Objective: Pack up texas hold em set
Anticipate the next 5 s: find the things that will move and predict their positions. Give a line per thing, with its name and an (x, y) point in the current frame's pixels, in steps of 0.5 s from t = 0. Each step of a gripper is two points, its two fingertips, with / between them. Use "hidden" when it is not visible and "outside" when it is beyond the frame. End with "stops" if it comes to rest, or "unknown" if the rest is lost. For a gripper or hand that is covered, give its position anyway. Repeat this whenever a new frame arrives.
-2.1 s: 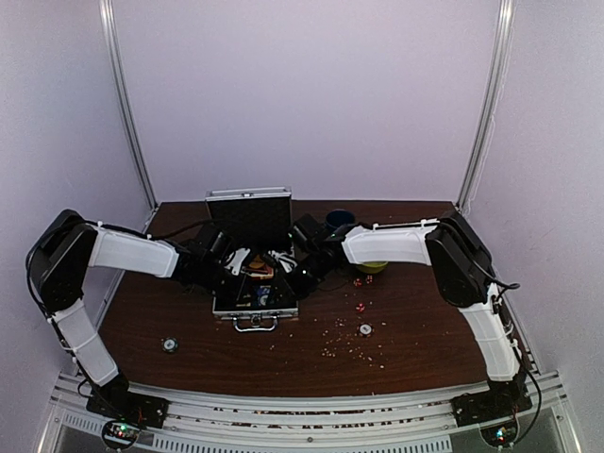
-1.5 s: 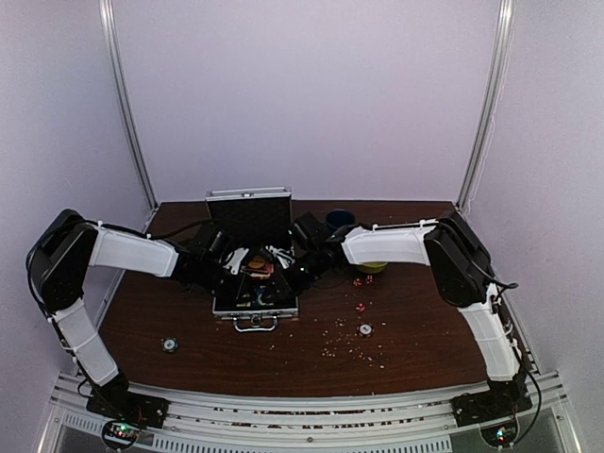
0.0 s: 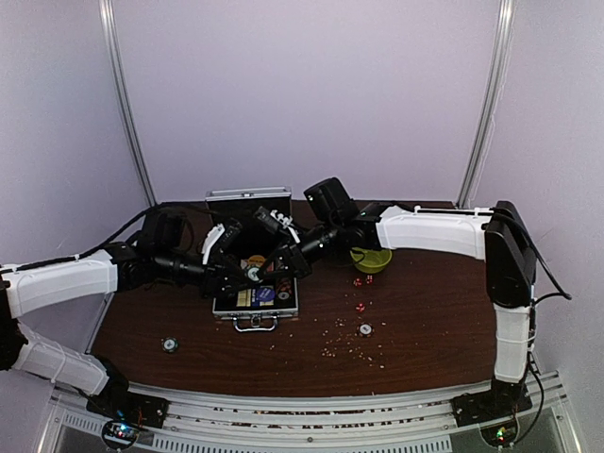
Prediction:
green poker chip: (254, 275) (255, 277) (253, 273) (245, 272) (231, 285) hidden (228, 292) stops
robot's left gripper: (251, 279)/(253, 284) (251, 284)/(251, 284) (252, 280)/(252, 280) (234, 284)/(234, 284) (223, 287)/(223, 287) (225, 292)/(225, 292) (223, 282)/(225, 287) (208, 271)/(221, 284) (169, 322)/(193, 329) (160, 341)/(184, 343) (166, 344)/(182, 345)
robot's right gripper: (258, 276)/(258, 276) (258, 279)/(258, 279) (260, 282)/(261, 277) (354, 243)/(357, 237) (369, 267)/(373, 259) stops

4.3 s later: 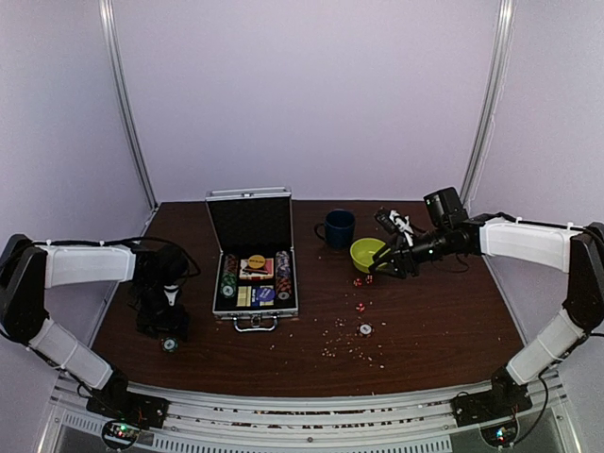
green poker chip: (170, 345) (171, 345) (176, 344) hidden hidden hidden (227, 295) stops
robot's left gripper: (157, 336)/(185, 340) (163, 344)/(182, 346) (177, 336)/(191, 337) (210, 286)/(222, 287) (221, 292)/(233, 294) (219, 288)/(239, 291) (210, 247)/(236, 254) (194, 225)/(225, 233) (197, 227)/(226, 236) (197, 228)/(226, 237) (192, 223)/(221, 231)
robot's right gripper: (370, 269)/(374, 259) (371, 269)/(374, 259) (371, 269)/(374, 259) (371, 269)/(374, 259) (371, 269)/(375, 259) (371, 270)/(375, 259) (370, 286)/(373, 274) (365, 336)/(366, 318) (363, 338)/(364, 322) (333, 316)/(333, 302) (288, 304)/(290, 289)

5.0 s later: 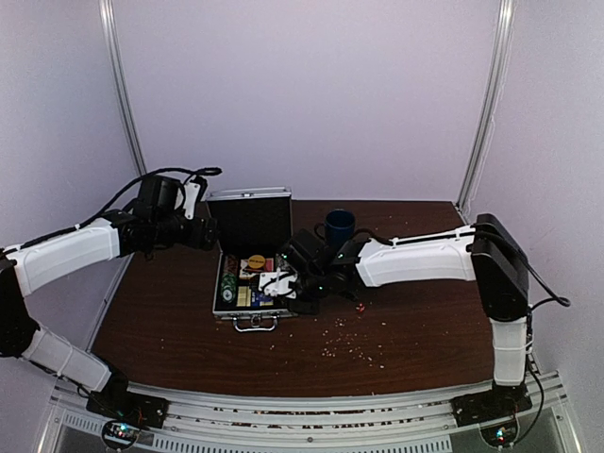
robot's right gripper: (287, 304)/(289, 289) (282, 299)/(285, 284) (281, 300)/(285, 280) (279, 300)/(284, 279) (301, 267)/(309, 250) (346, 300)/(351, 287) (355, 306)/(361, 292) (361, 309)/(365, 302) (342, 284)/(345, 281) (280, 272)/(282, 268) (270, 277)/(272, 273)

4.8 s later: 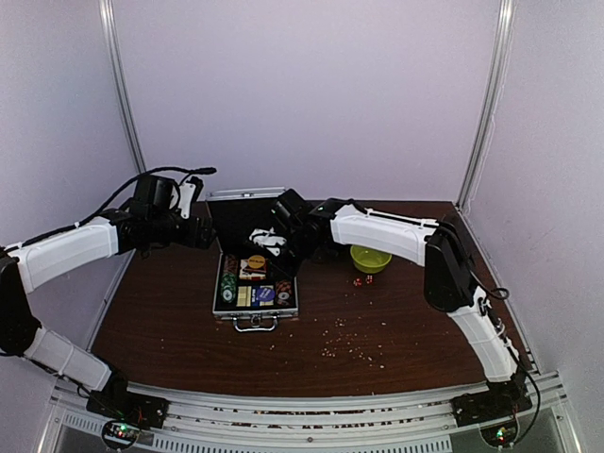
robot's right gripper: (270, 276)/(273, 272) (270, 280)/(273, 276) (275, 285)/(280, 277) (333, 284)/(337, 277) (353, 284)/(359, 276) (355, 286)/(362, 277) (355, 287)/(360, 282) (337, 272)/(340, 269) (275, 261)/(278, 258) (262, 280)/(265, 277) (260, 282)/(266, 275)

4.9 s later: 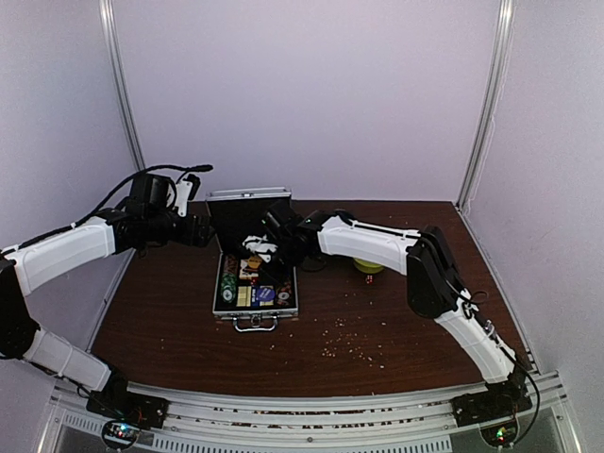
robot's left gripper: (189, 223)/(217, 229) (189, 223)/(217, 229) (189, 223)/(217, 229) (184, 210)/(210, 214) (184, 220)/(211, 226) (186, 223)/(212, 229) stops
robot's right gripper: (262, 282)/(265, 277) (263, 279)/(269, 271) (337, 277)/(342, 270) (381, 279)/(391, 271) (370, 278)/(383, 273) (366, 281)/(378, 278) (362, 288)/(367, 287) (292, 270)/(296, 267) (267, 282)/(271, 279) stops

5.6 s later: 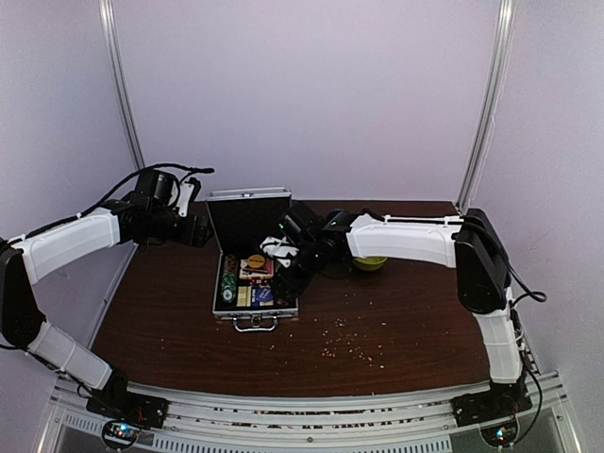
aluminum poker case: (253, 257) (253, 257) (253, 257) (253, 257) (253, 257) (253, 257) (252, 262) (252, 267) (255, 282) stops
robot's left gripper: (187, 227)/(213, 233) (187, 227)/(213, 233) (188, 227)/(213, 233) (188, 229)/(213, 235) (186, 227)/(212, 233) (173, 179)/(203, 183) (201, 159)/(225, 161) (213, 203)/(229, 205) (189, 218)/(216, 227) (197, 253)/(225, 252) (222, 266)/(246, 264)
robot's right gripper: (274, 296)/(291, 274) (276, 304)/(291, 281) (275, 301)/(292, 279) (279, 294)/(296, 273) (282, 281)/(300, 261) (344, 242)/(363, 225) (364, 272)/(385, 245) (360, 265)/(382, 240) (360, 254)/(384, 230) (335, 265)/(348, 251) (328, 283)/(337, 272)

